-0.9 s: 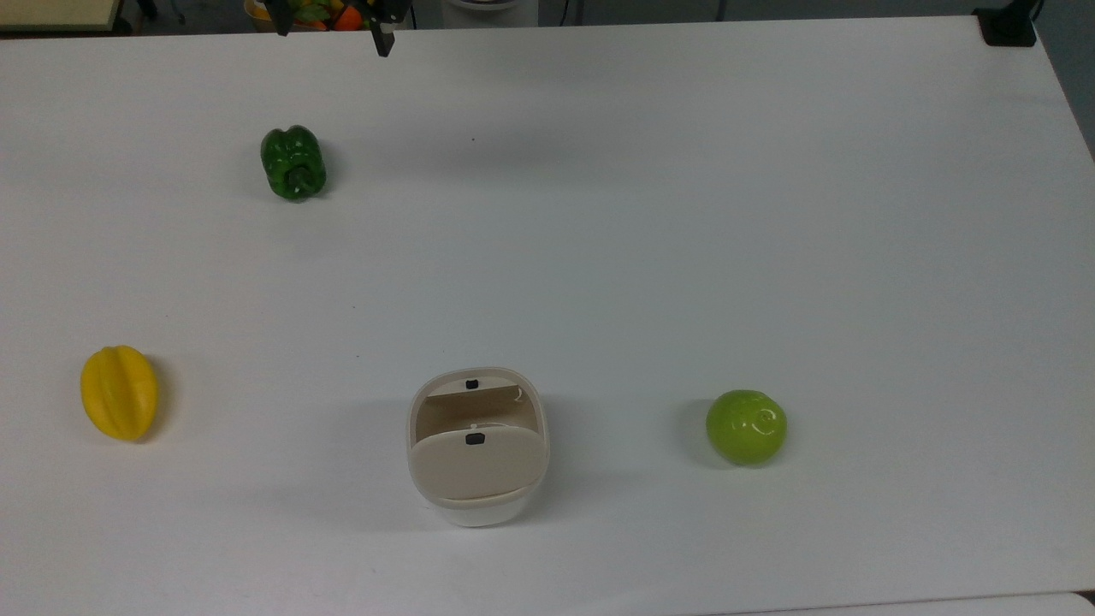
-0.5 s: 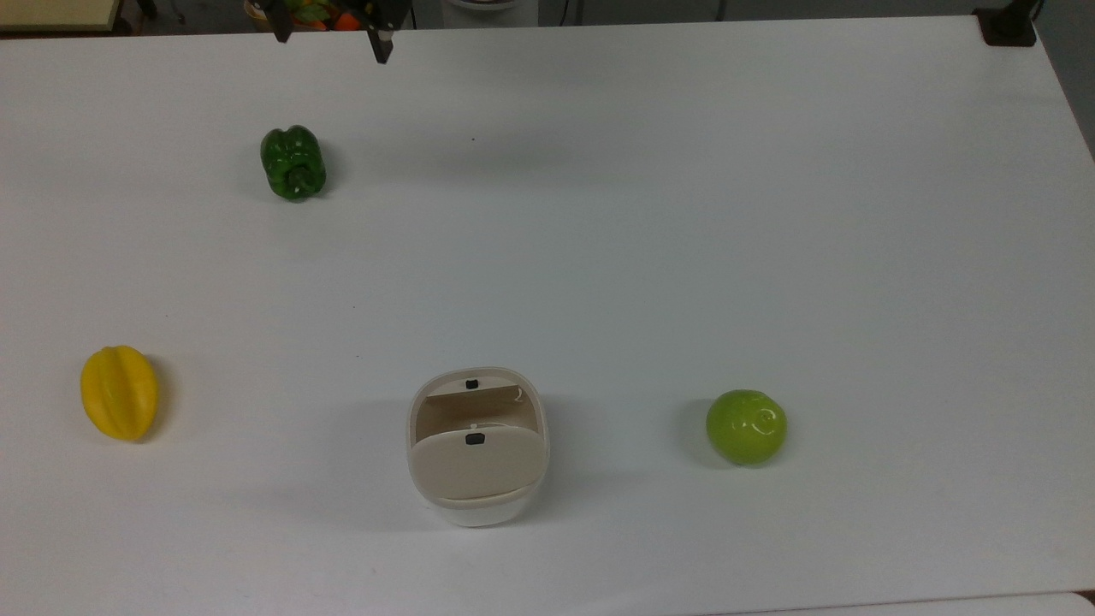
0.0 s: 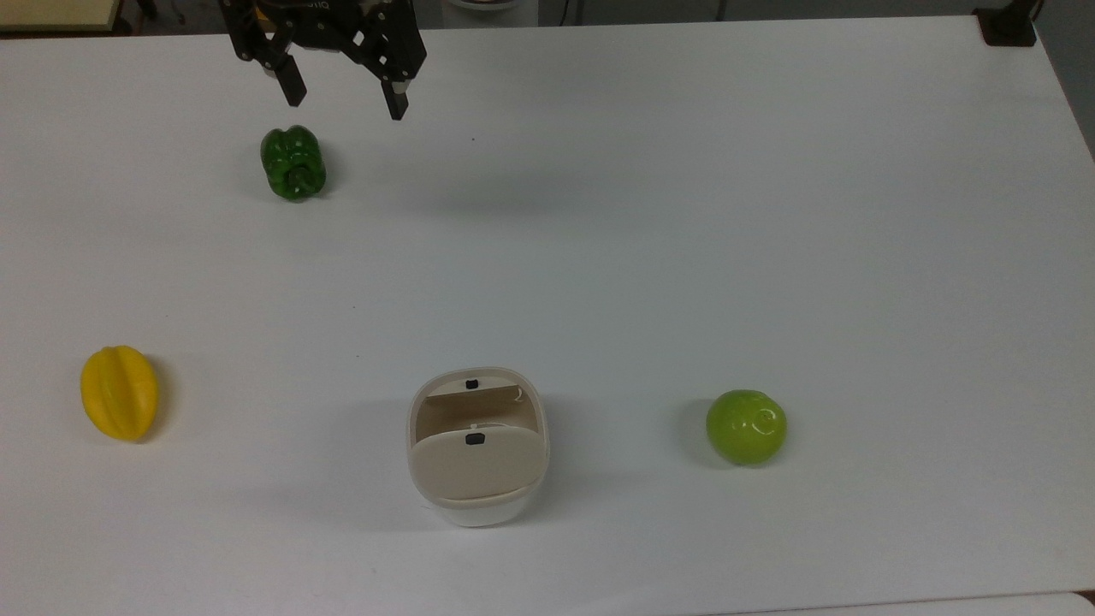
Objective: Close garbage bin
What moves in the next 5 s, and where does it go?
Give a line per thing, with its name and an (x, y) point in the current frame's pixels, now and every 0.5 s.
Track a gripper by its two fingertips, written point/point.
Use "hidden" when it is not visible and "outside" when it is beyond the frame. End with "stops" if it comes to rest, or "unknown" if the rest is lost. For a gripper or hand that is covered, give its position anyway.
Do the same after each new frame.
white garbage bin lid: (477, 464) (477, 464) (477, 464) (477, 464) (477, 464) (477, 461) (476, 444) (476, 434) stops
gripper: (304, 109)/(396, 119) (343, 246)/(390, 249) (361, 361)/(362, 361) (418, 428)/(419, 428) (431, 443)/(432, 443) (460, 452)/(461, 452) (457, 436)/(458, 436) (464, 403)/(465, 403) (462, 403)/(463, 403) (463, 404)/(464, 404) (454, 395)/(455, 395)

